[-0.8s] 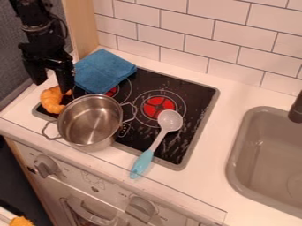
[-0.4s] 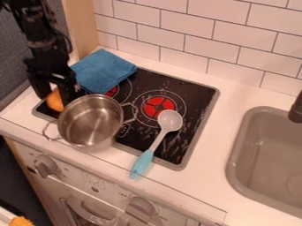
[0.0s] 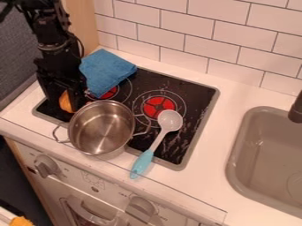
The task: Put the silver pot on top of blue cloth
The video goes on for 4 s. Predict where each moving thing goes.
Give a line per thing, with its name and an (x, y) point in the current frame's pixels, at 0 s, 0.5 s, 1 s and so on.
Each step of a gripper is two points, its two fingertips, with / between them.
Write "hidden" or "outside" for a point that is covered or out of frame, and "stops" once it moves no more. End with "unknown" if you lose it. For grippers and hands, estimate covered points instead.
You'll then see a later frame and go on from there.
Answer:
silver pot: (101, 129) (101, 129) (101, 129) (102, 125) (102, 103) (102, 81) (102, 75) (101, 73) (100, 71)
black robot gripper: (55, 106)/(78, 112) (62, 102)/(86, 114) (71, 104)/(91, 117) (80, 109)/(92, 116) (79, 90)/(88, 95) (77, 71)/(83, 73) (74, 64)/(85, 67) (70, 60)/(87, 66) (67, 56)/(90, 64)

